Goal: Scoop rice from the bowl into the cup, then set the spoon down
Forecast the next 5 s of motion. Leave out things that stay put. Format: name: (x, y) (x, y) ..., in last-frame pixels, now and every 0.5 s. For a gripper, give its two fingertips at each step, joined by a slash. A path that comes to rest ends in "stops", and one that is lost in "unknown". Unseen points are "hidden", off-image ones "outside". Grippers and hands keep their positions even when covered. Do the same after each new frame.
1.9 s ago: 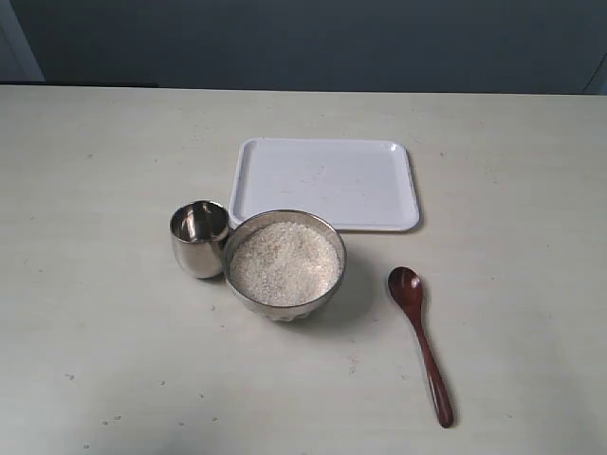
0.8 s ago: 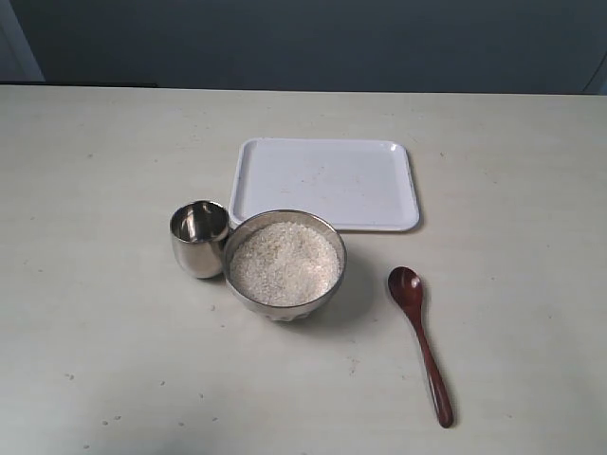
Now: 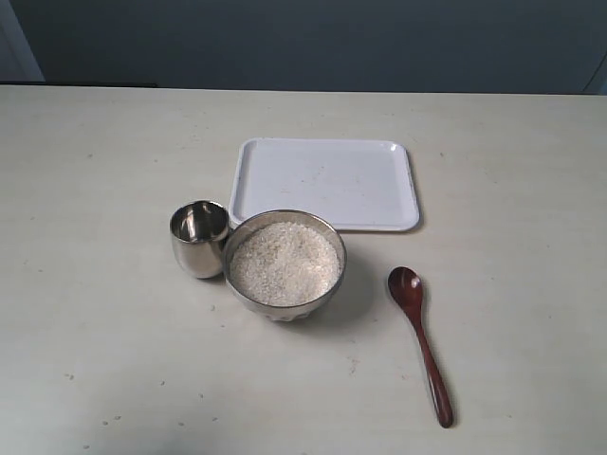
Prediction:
dark red wooden spoon: (422, 344) (422, 344) (422, 344) (422, 344) (422, 344) (422, 344) (422, 344) (422, 344) (422, 344) (422, 344) (440, 355)
robot's right gripper: outside outside outside outside (465, 336)/(465, 336) (400, 353)/(439, 337) (412, 389)/(453, 375) (410, 383)/(450, 369) (404, 374)/(444, 361) (408, 387)/(447, 374) (429, 395)/(444, 389)

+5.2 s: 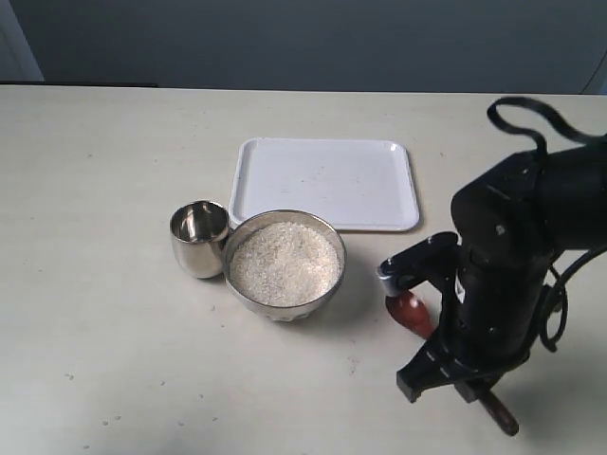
dark red wooden spoon: (451, 363) (437, 258) (380, 245) (364, 238) hidden hidden hidden (315, 265) (309, 252) (302, 239) (294, 229)
robot's right gripper: (464, 403)/(478, 394) (465, 250)/(473, 235) (402, 257)/(404, 240) (389, 254)/(390, 237) (376, 250)/(375, 234) (366, 261)/(365, 245) (341, 275)/(342, 258) (344, 284)/(346, 268) (344, 282)/(347, 265) (351, 277)/(354, 261) (320, 246)/(324, 230)

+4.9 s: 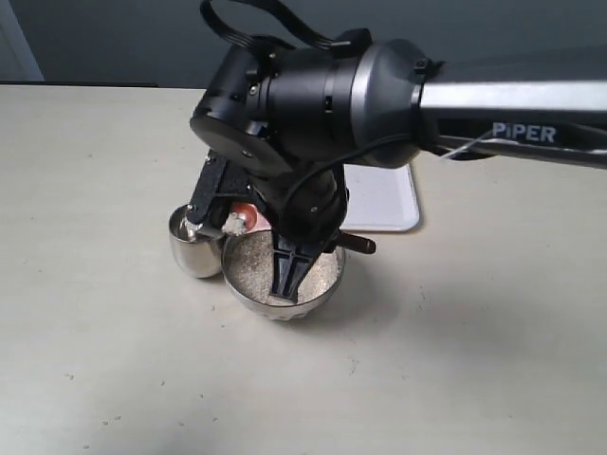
dark red wooden spoon: (296, 229) (285, 227) (277, 221) (275, 196) (266, 197) (260, 198) (256, 199) (251, 199) hidden hidden hidden
robot's right gripper: (327, 254)/(331, 238) (305, 238)/(310, 222) (305, 245)/(309, 230) (298, 220)/(303, 205) (297, 213)/(300, 198) (292, 209)/(295, 193) (286, 208)/(289, 193) (281, 215)/(285, 200) (299, 224)/(301, 209) (287, 213)/(289, 198) (282, 213)/(283, 197)

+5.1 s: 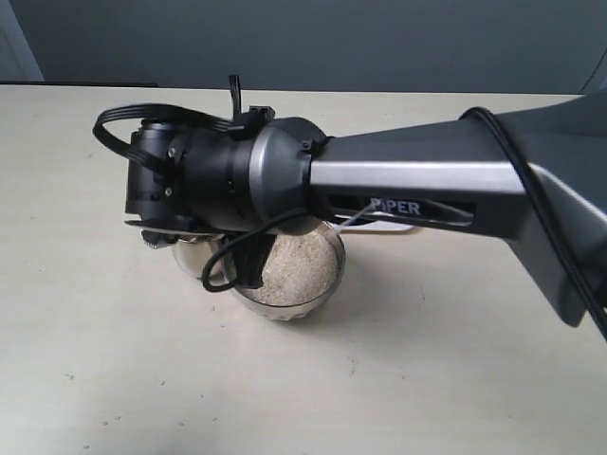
dark red wooden spoon: hidden hidden hidden hidden (253, 197) (246, 195) (239, 193) (272, 146) (363, 128) (377, 142) (353, 177)
robot's right gripper: (282, 214)/(283, 198) (287, 215)/(288, 199) (285, 213)/(285, 197) (288, 212)/(288, 196) (290, 210)/(290, 194) (284, 203)/(284, 188) (276, 200)/(275, 185) (307, 172)/(310, 156) (384, 149)/(392, 136) (389, 165)/(398, 155) (368, 197)/(376, 188)

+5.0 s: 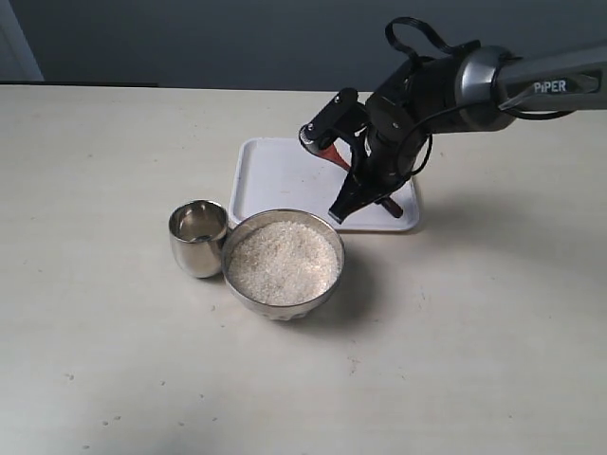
robot's right gripper: (368, 197)/(376, 188) (363, 195)/(371, 186) (357, 202)/(382, 176) (432, 156)/(432, 155) (572, 130)/(572, 129) outside outside outside outside stops

